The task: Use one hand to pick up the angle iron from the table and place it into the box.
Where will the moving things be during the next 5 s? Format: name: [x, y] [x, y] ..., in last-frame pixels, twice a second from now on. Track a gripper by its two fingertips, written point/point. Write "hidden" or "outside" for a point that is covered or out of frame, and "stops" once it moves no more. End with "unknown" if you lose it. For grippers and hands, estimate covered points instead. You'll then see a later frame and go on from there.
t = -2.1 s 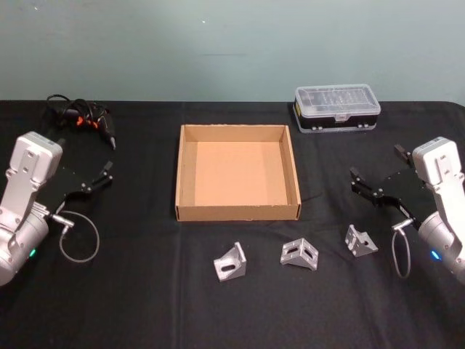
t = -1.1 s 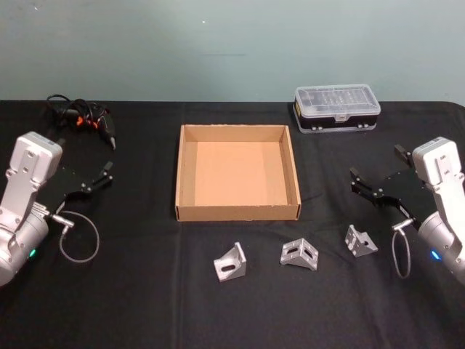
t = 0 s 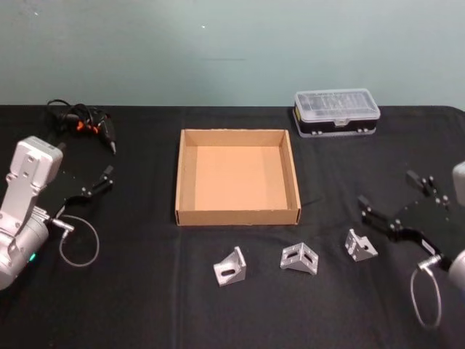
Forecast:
small silver angle bracket: [360, 242] [360, 242] [360, 242] [360, 242] [360, 242] [360, 243] [360, 245] [356, 238] [336, 204] [316, 171] [291, 145]
robot's right gripper: [363, 198]/[408, 173] [357, 257]/[398, 229] [352, 260]/[393, 235] [345, 251]/[386, 230] [340, 247]/[381, 227] [340, 246]/[381, 227] [344, 244]/[376, 229] [354, 240]/[367, 234] [360, 236]/[363, 234] [349, 185]/[353, 183] [294, 138]/[297, 136]

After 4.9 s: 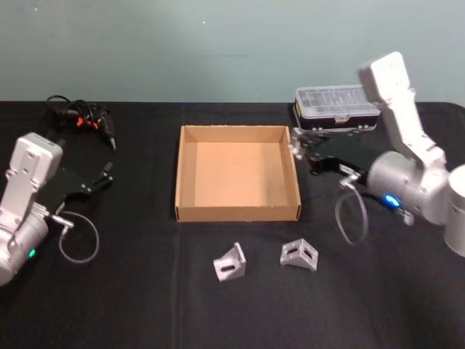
small silver angle bracket: [300, 144] [254, 149] [246, 165] [249, 169] stops
robot's right gripper: [305, 141]/[308, 139] [254, 145]/[257, 143] [245, 159]/[247, 157] [248, 162]/[251, 160] [243, 165]/[253, 156] [236, 171]/[260, 151] [231, 169]/[260, 142] [259, 227]/[284, 190] [303, 284]/[321, 241] [305, 288]/[321, 248] [302, 283]/[319, 243]

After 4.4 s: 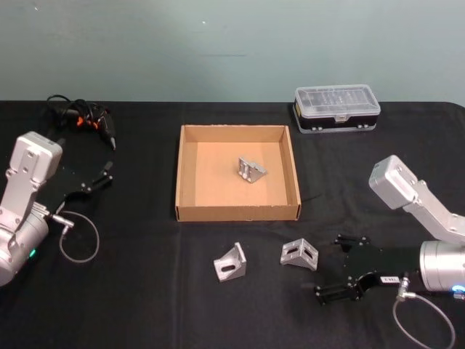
silver angle bracket with two slots: [299, 255] [299, 255] [299, 255] [299, 255] [299, 255] [299, 254] [297, 244] [292, 221] [283, 194] [261, 158] [262, 158]
robot's right gripper: [307, 291]/[323, 250] [301, 284]/[318, 244] [304, 277]/[319, 237] [299, 275]/[311, 236] [294, 276]/[306, 237] [295, 273]/[306, 238] [297, 264]/[303, 246] [297, 261]/[302, 243] [285, 200]/[294, 183] [258, 158]/[270, 146] [259, 153]/[272, 143]

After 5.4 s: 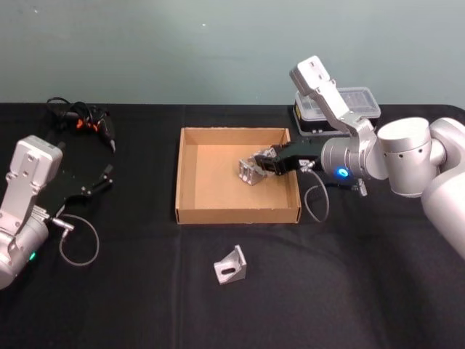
robot's right gripper: [260, 158]/[273, 149] [258, 158]/[275, 146] [252, 163]/[280, 142] [252, 161]/[281, 140] [247, 178]/[276, 154] [242, 222]/[273, 196] [224, 254]/[256, 226] [219, 267]/[251, 239] [216, 266]/[249, 239] [217, 265]/[247, 240] [225, 259]/[240, 246]

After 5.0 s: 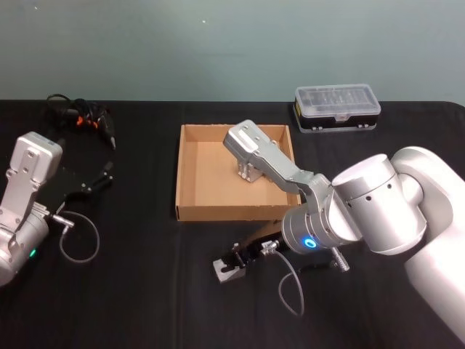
silver slotted angle bracket: [231, 264] [228, 269] [225, 235] [223, 203] [221, 180] [218, 177] [219, 181] stops
robot's right gripper: [225, 259]/[240, 246] [232, 253]/[235, 251] [229, 244]/[232, 241] [231, 180]/[234, 178] [225, 164]/[229, 161] [223, 166]/[226, 164] [224, 167]/[227, 166] [216, 172]/[231, 161] [208, 175]/[239, 154] [217, 156]/[252, 132] [239, 161]/[276, 136]

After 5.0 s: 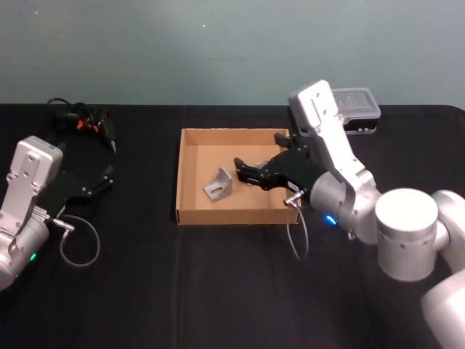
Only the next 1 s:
robot's right gripper: [239, 161]/[276, 136] [246, 158]/[285, 134] [245, 158]/[285, 134]

